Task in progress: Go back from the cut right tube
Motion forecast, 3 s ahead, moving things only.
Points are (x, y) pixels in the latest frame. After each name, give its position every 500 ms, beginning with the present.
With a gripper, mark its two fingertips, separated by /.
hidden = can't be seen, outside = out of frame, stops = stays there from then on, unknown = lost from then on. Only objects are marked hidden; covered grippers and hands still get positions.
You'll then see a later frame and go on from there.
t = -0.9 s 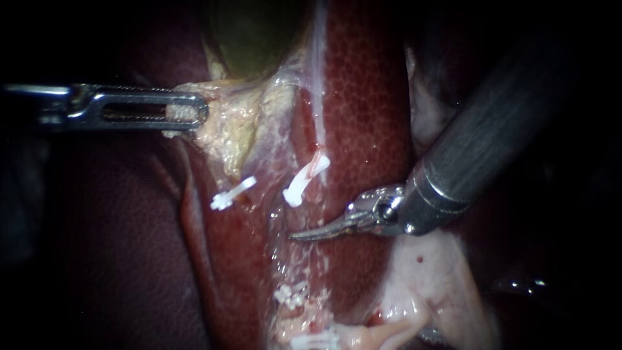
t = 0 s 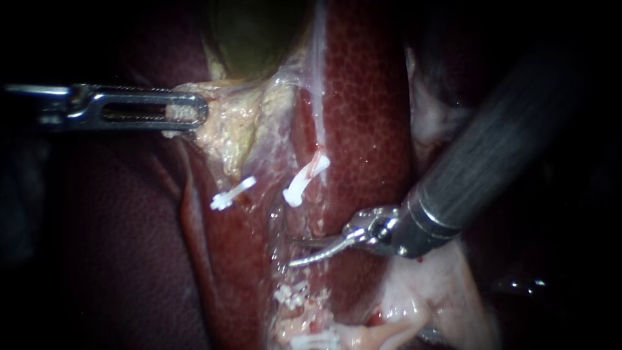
pale tissue stump with white clip: (224, 136) (224, 136) (224, 137) (227, 140) (239, 148) (260, 158) (272, 163)
left gripper (fenestrated forceps): (207, 112)/(202, 102) (207, 112)/(202, 102) (207, 112)/(202, 102) (211, 115)/(206, 105) (226, 126)/(221, 116) (252, 144)/(246, 134) (267, 156)/(261, 145)
right gripper (curved scissors): (290, 242)/(290, 265) (308, 237)/(321, 270) (334, 217)/(350, 259) (359, 189)/(369, 235) (363, 184)/(373, 232) stops

